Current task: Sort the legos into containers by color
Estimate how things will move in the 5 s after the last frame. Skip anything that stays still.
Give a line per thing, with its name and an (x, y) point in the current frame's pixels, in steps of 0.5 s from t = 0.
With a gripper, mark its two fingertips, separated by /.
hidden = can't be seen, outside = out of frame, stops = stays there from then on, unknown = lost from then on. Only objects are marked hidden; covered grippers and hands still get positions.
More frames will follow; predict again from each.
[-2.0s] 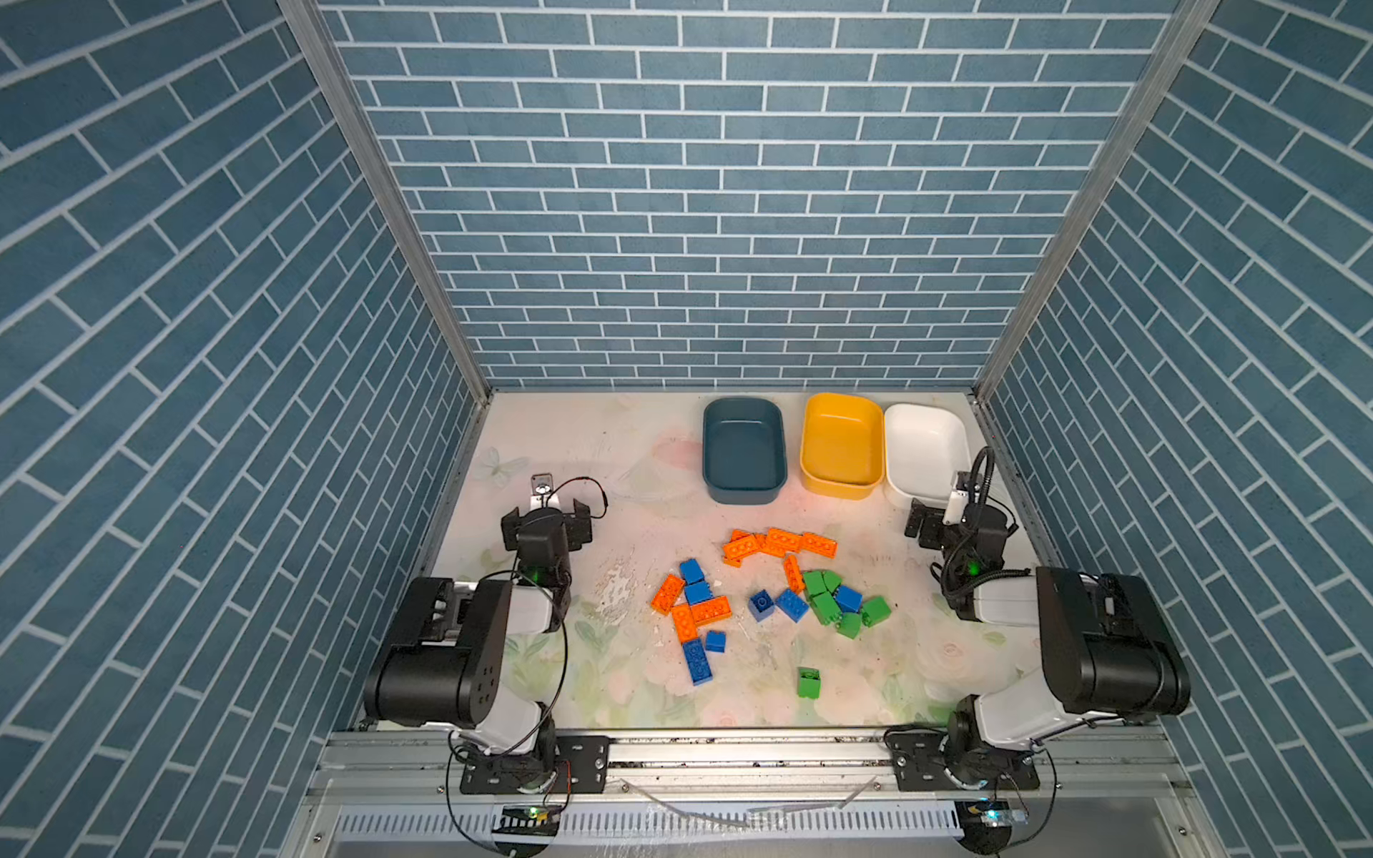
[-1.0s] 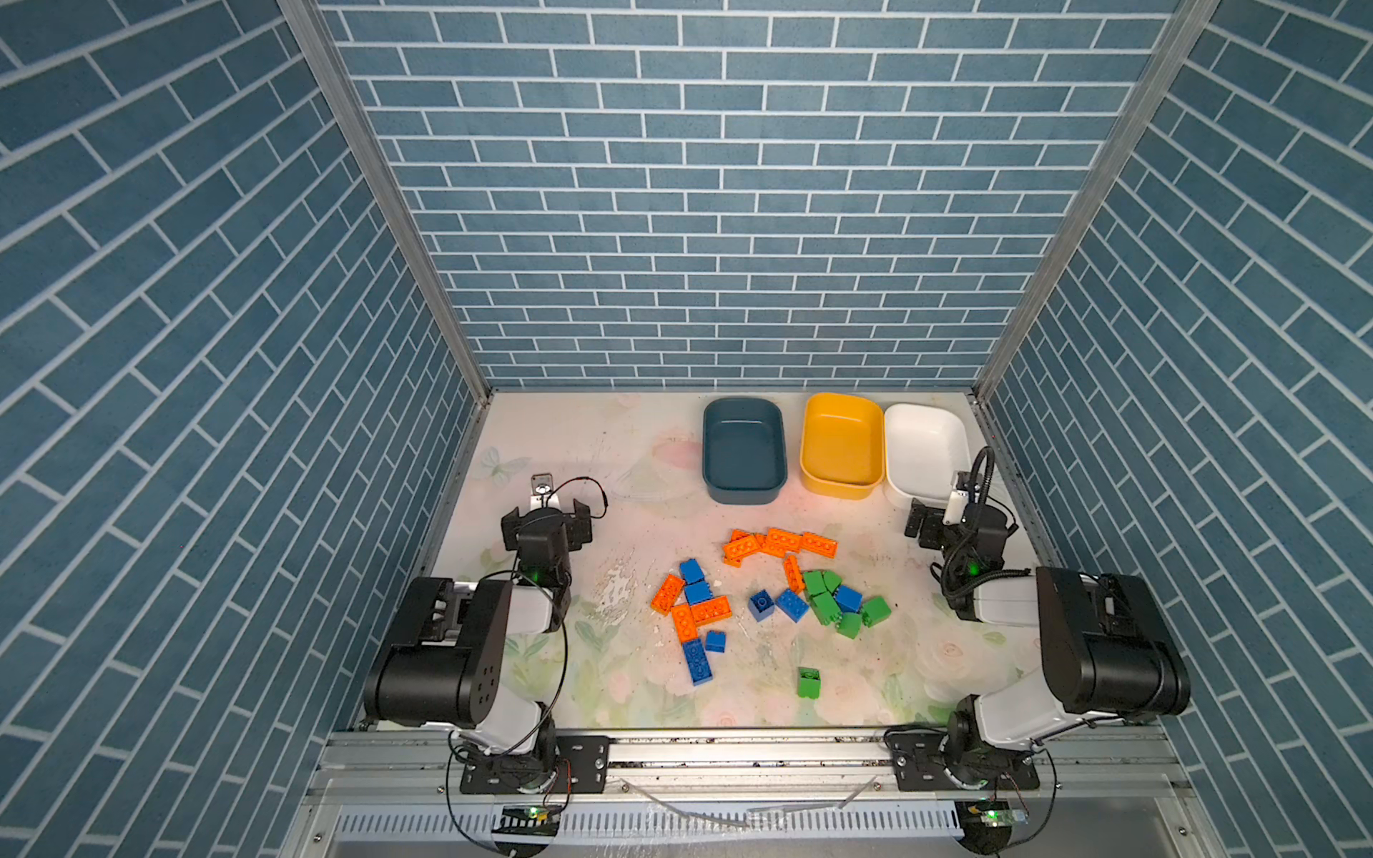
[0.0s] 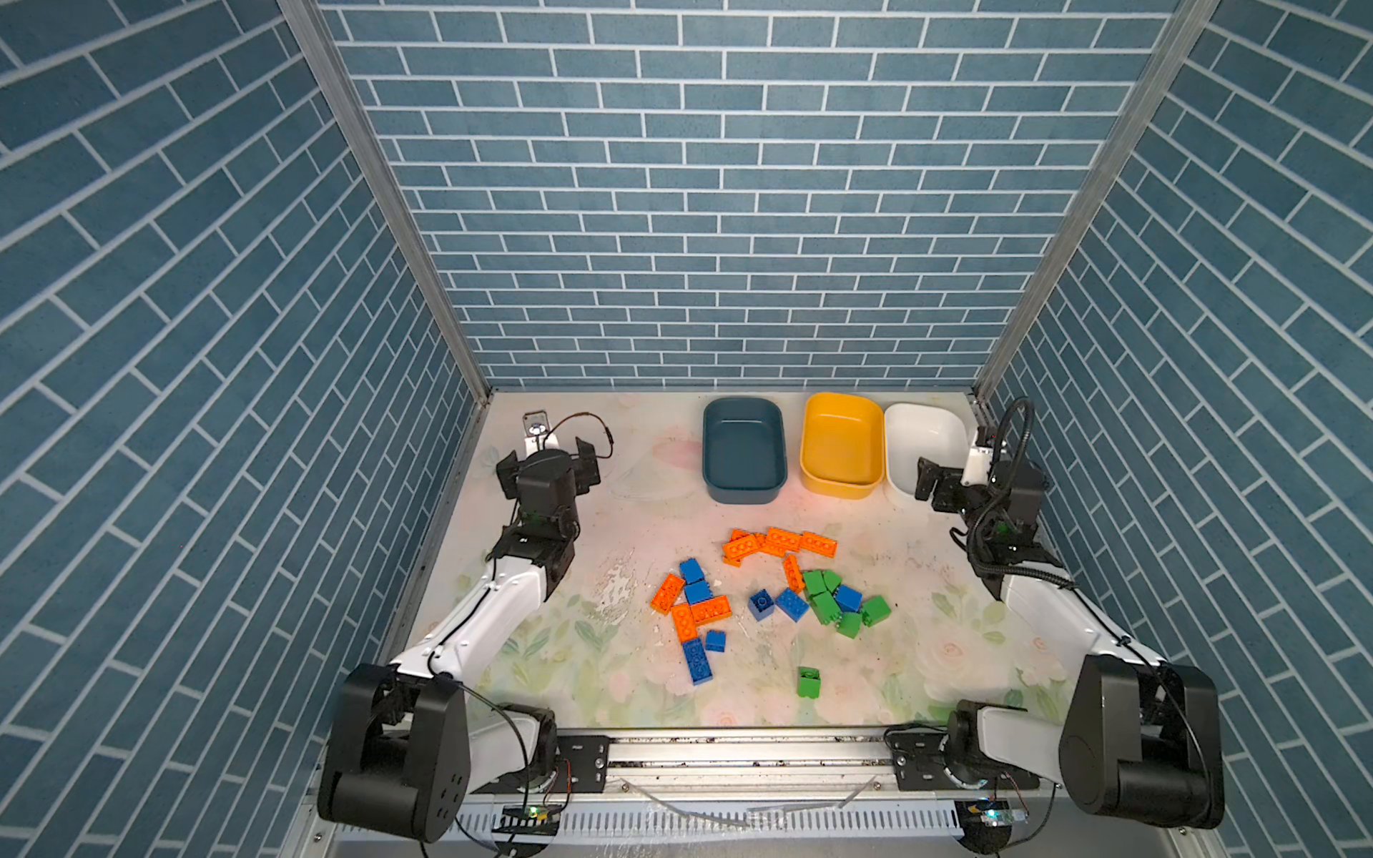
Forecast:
dark teal container: (744, 448) (744, 448) (744, 448) (742, 448) (710, 453) (684, 461) (675, 456) stops
yellow container: (841, 444) (841, 444) (841, 444) (830, 444) (794, 450) (768, 461) stops
white container: (927, 455) (927, 455) (927, 455) (918, 455) (882, 453) (854, 457) stops
robot's left gripper: (518, 454)/(576, 443) (610, 426)/(663, 421) (660, 444)/(709, 443) (668, 458)/(716, 457) (659, 458)/(707, 458) (640, 486)/(688, 489) (630, 475)/(677, 482) (636, 467)/(682, 476) (618, 477)/(670, 478) (640, 494)/(690, 484) (644, 496)/(694, 485)
robot's right gripper: (920, 462)/(974, 467) (895, 442)/(937, 457) (872, 434)/(902, 447) (857, 457)/(872, 460) (823, 463)/(836, 463) (796, 474)/(810, 473) (785, 472)/(798, 473) (785, 468)/(808, 469) (790, 497)/(819, 497) (778, 559)/(796, 555) (784, 574)/(798, 570)

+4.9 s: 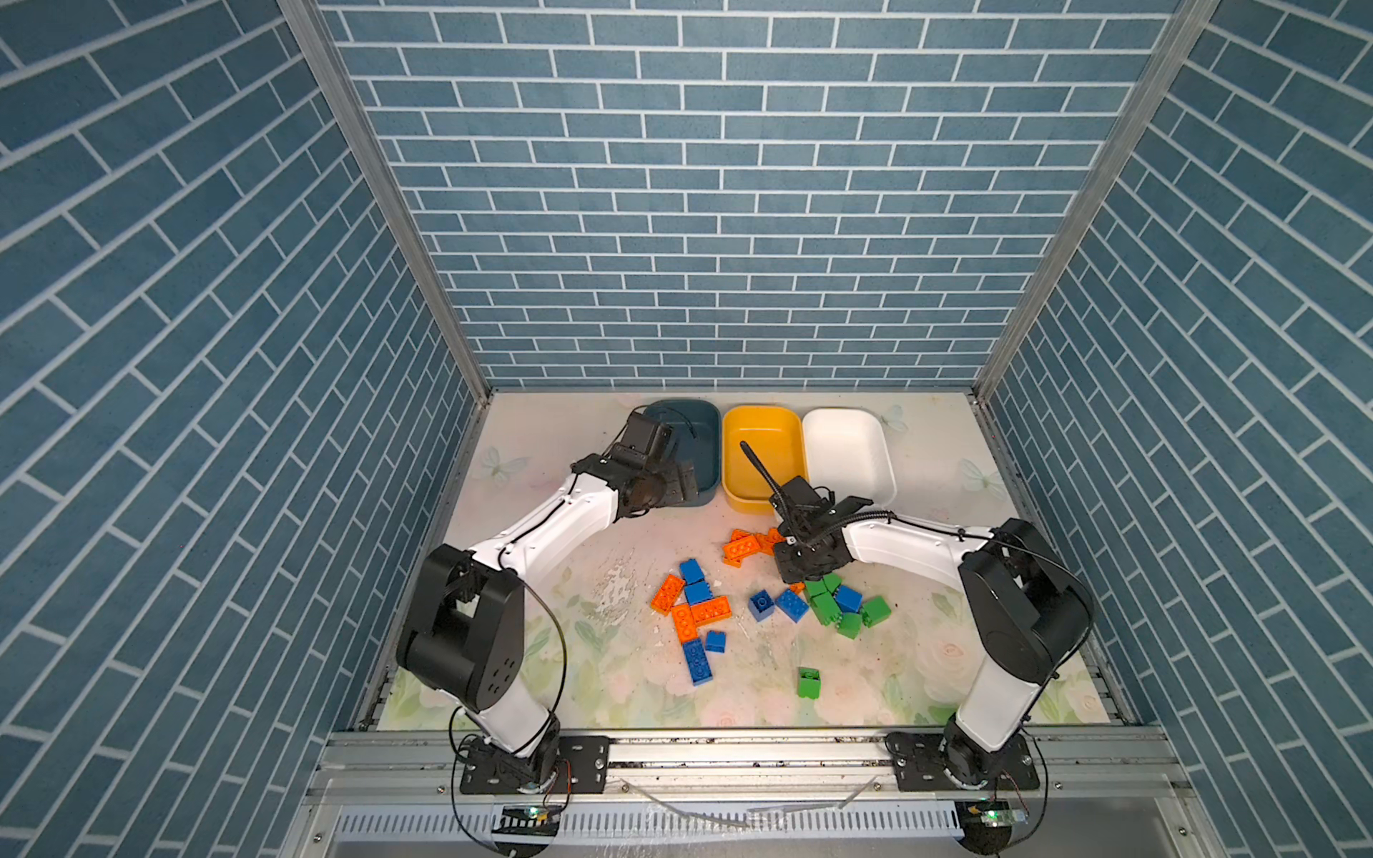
orange lego brick: (794, 573) (794, 568) hidden (845, 483) stops
robot's left gripper: (643, 495)/(692, 484) (653, 499)/(704, 492) (678, 493)/(730, 496) (697, 515)/(747, 528) (717, 546)/(760, 569) (747, 592)/(773, 619) (758, 602)/(770, 615) (761, 539)/(776, 549) (785, 459)/(801, 462) (773, 441)/(804, 441) (750, 446)/(798, 452)
robot's right gripper: (783, 572)/(799, 567) (785, 547)/(792, 545) (849, 476)/(855, 477) (835, 464)/(854, 464) (808, 477)/(857, 473) (861, 482)/(917, 495) (877, 474)/(934, 491) (854, 478)/(909, 486) (840, 492)/(891, 498) (825, 512)/(873, 516) (807, 537)/(851, 525)

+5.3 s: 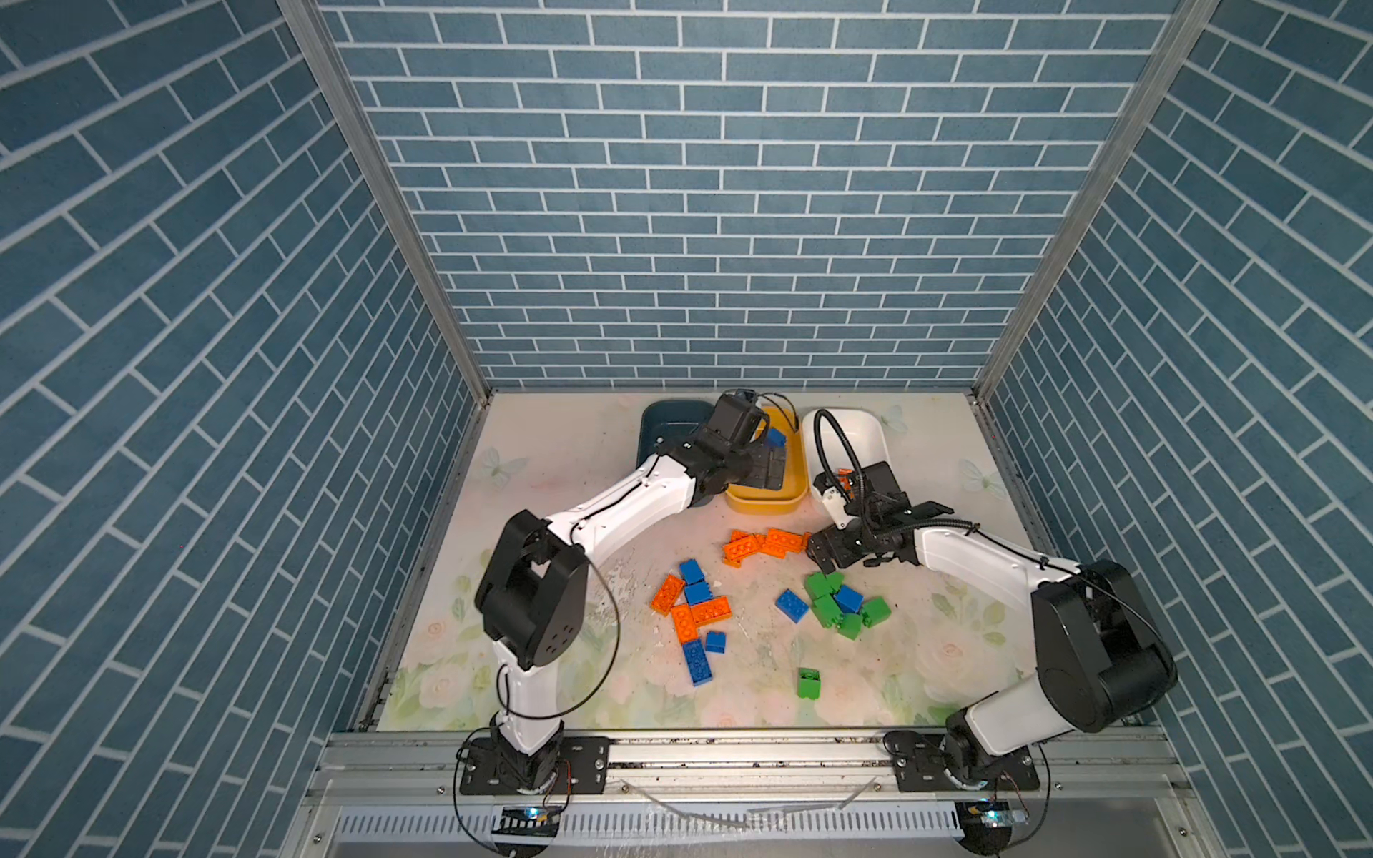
orange lego brick: (817, 545) hidden hidden hidden (824, 500) (845, 487) stops
robot's left gripper: (733, 455)/(784, 463) (685, 485)/(738, 492) (667, 513)/(721, 517) (664, 532)/(718, 537) (658, 567)/(711, 564) (660, 568)/(711, 570) (679, 563)/(707, 564) (684, 571)/(704, 572) (697, 524)/(715, 525) (753, 454)/(770, 456) (755, 441)/(795, 446)
robot's right gripper: (808, 552)/(846, 530) (807, 561)/(833, 531) (806, 557)/(819, 537) (814, 557)/(821, 545) (813, 492)/(824, 481) (843, 470)/(860, 466) (844, 445)/(896, 447) (858, 455)/(912, 463) (854, 445)/(907, 453) (842, 450)/(892, 457) (849, 477)/(900, 487)

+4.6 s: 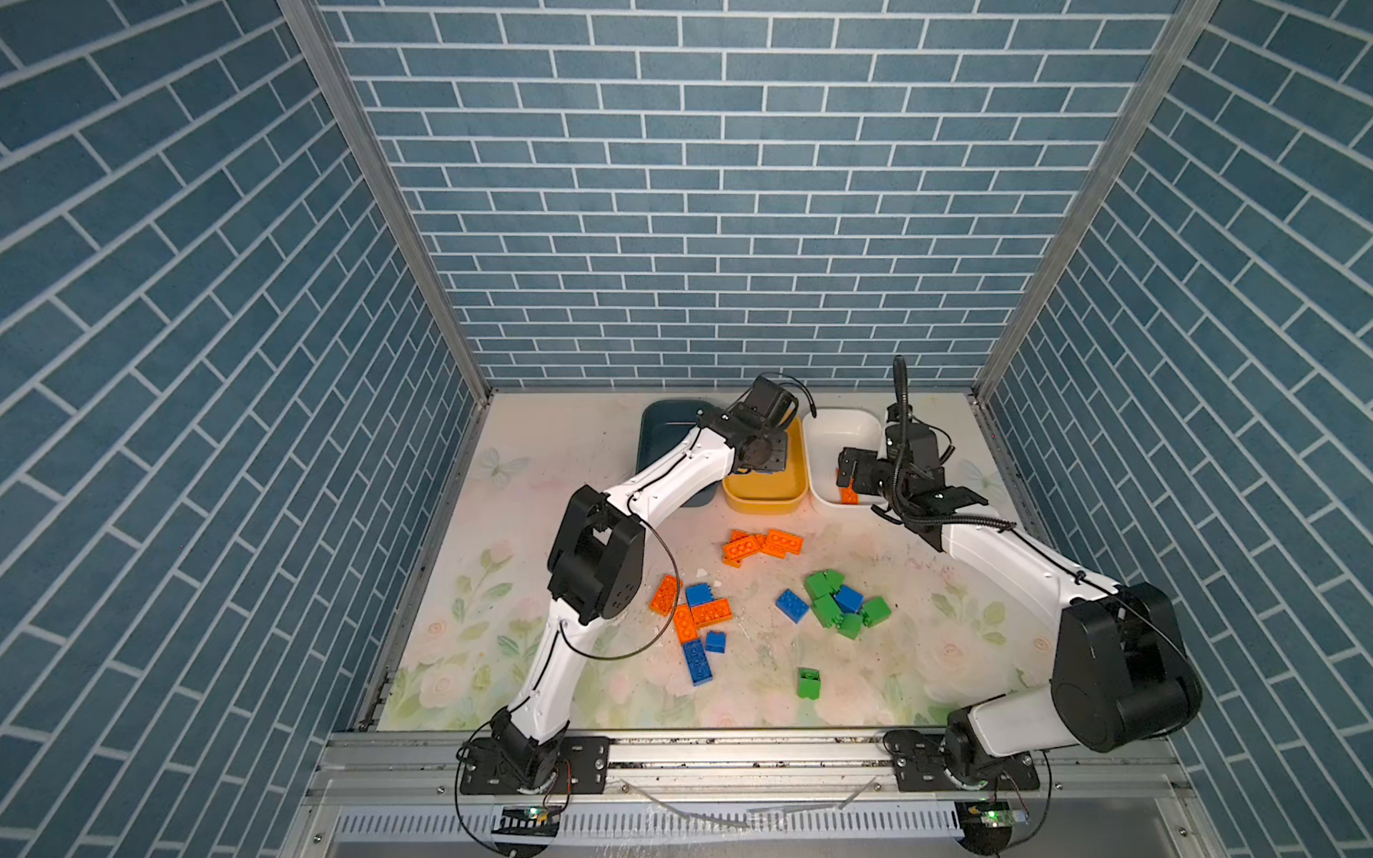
green lego brick: (815, 583) (815, 583) (815, 583) hidden hidden (775, 607) (775, 607) hidden hidden hidden hidden
blue lego brick: (792, 605) (792, 605) (792, 605) (788, 608) (779, 617) (768, 626) stops
robot's left gripper: (758, 452)/(775, 453) (749, 453)/(794, 459) (720, 500)/(772, 511) (707, 505)/(759, 510) (701, 511)/(753, 516) (686, 519)/(738, 525) (738, 572)/(784, 601) (754, 598)/(785, 622) (757, 603)/(777, 618) (736, 546)/(759, 555) (677, 465)/(700, 464)
robot's right gripper: (841, 456)/(892, 462) (852, 492)/(903, 504) (818, 548)/(856, 553) (792, 573)/(822, 571) (759, 593)/(784, 588) (750, 585)/(782, 576) (836, 538)/(890, 552) (869, 548)/(923, 572) (843, 557)/(897, 570) (821, 553)/(869, 548) (780, 563)/(810, 535)

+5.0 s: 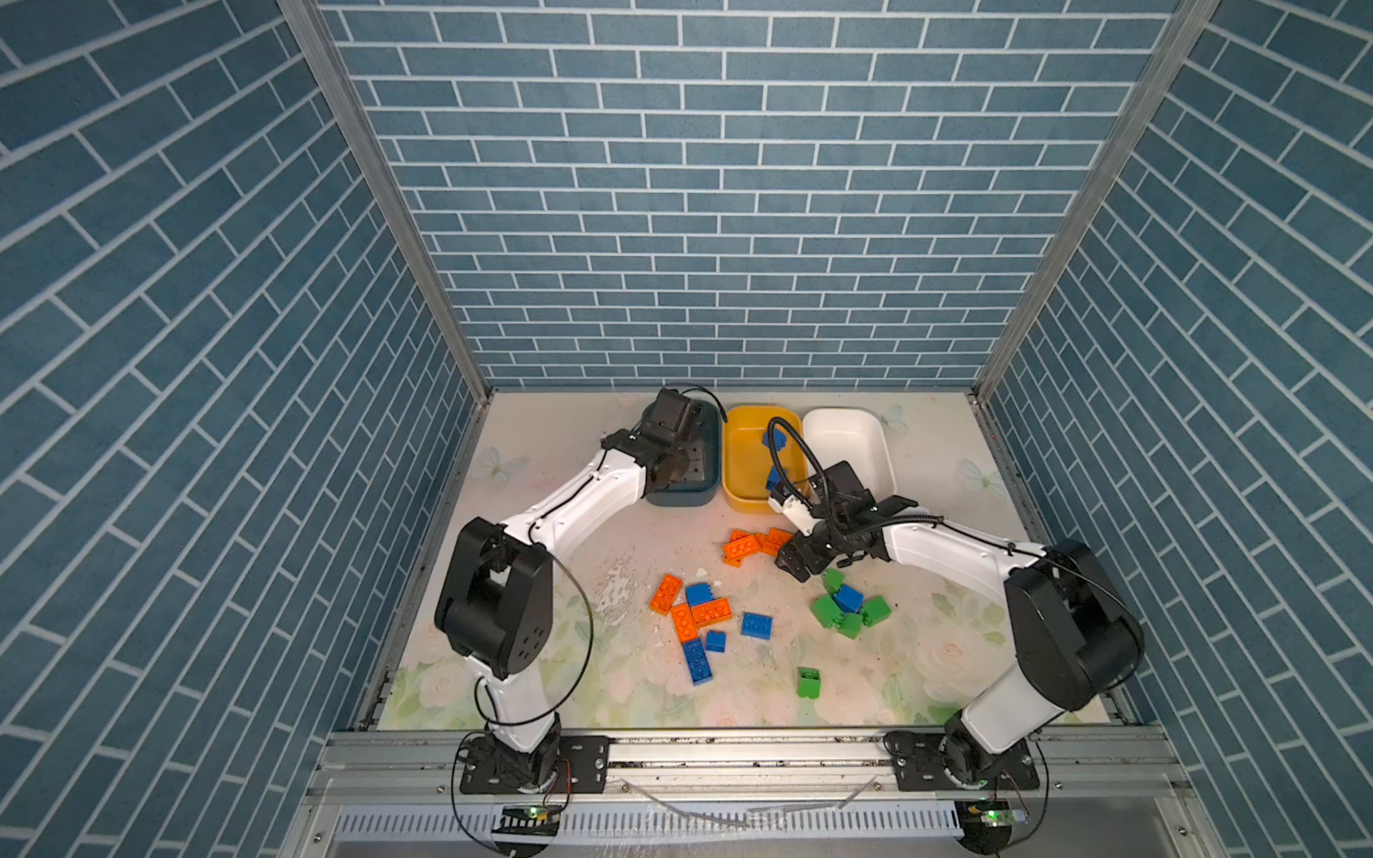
orange lego brick: (783, 538) (783, 538) (783, 538) (783, 538) (785, 537) (799, 519) (839, 465) (835, 458) hidden (826, 463) (826, 463)
robot's left gripper: (675, 463)/(698, 462) (661, 452)/(700, 447) (655, 463)/(702, 457) (649, 471)/(698, 465) (645, 478)/(695, 471) (641, 486)/(691, 479) (662, 487)/(709, 479) (655, 480)/(704, 476) (643, 480)/(693, 475) (627, 491)/(677, 482) (636, 497)/(683, 486)
robot's right gripper: (778, 564)/(807, 535) (773, 566)/(792, 533) (791, 557)/(805, 531) (788, 551)/(797, 525) (794, 551)/(798, 539) (804, 531)/(811, 518) (846, 477)/(861, 474) (820, 464)/(849, 459) (773, 547)/(792, 524) (762, 554)/(776, 528) (767, 558)/(776, 540)

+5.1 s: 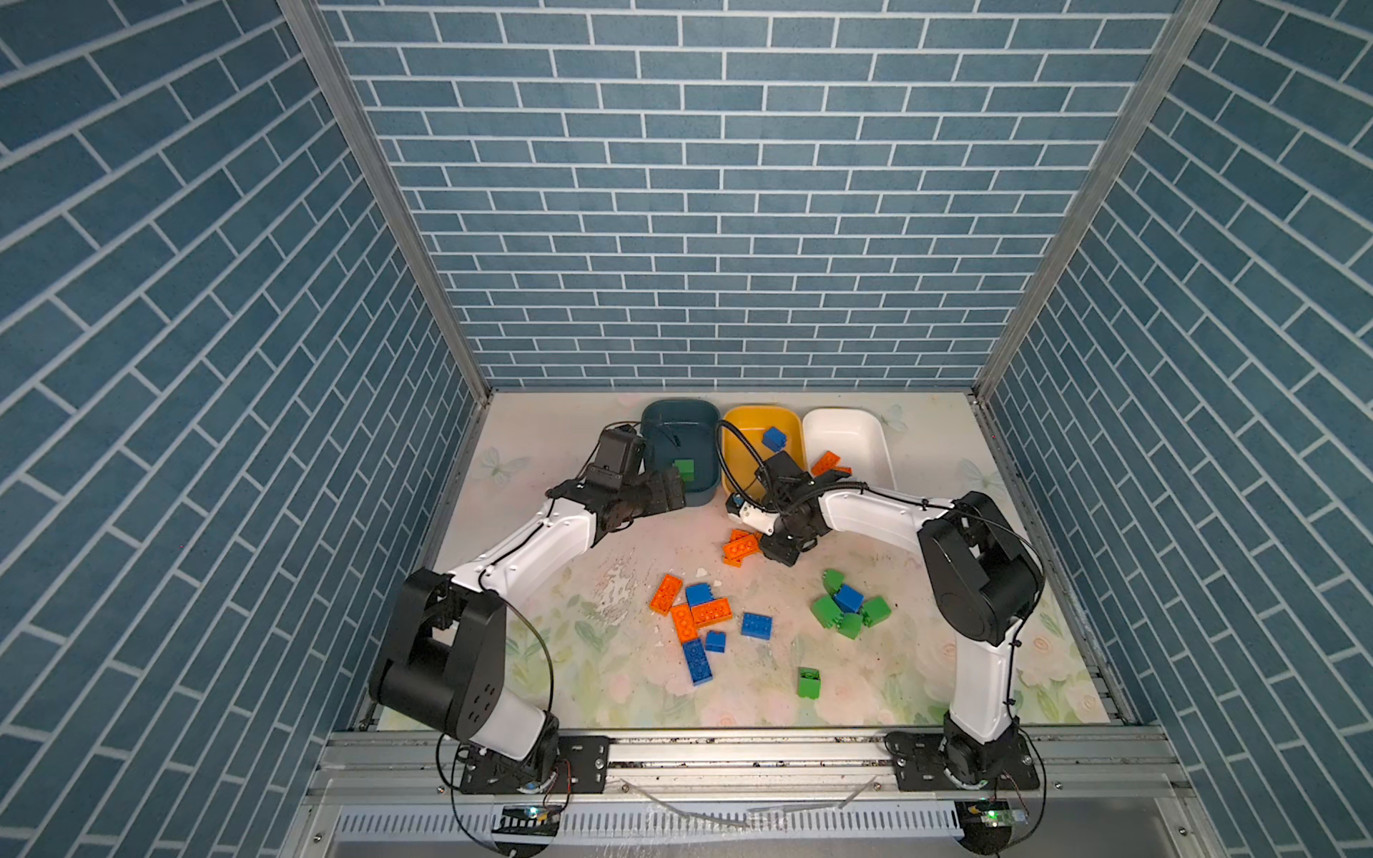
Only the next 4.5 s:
orange lego brick: (770, 543) (785, 549) (824, 487) (843, 456) hidden hidden (856, 450) stops
robot's left gripper: (636, 498)/(684, 487) (633, 507)/(681, 497) (637, 525)/(688, 520) (640, 552)/(693, 546) (659, 586)/(713, 584) (676, 591)/(714, 590) (683, 594)/(715, 594) (688, 595)/(720, 595) (696, 592)/(719, 592) (700, 544)/(724, 547)
robot's right gripper: (769, 556)/(776, 542) (792, 561)/(799, 547) (821, 499)/(834, 488) (841, 473)/(856, 469) (841, 439)/(864, 436) (826, 435)/(877, 429) (856, 453)/(911, 459) (857, 458)/(911, 465) stops

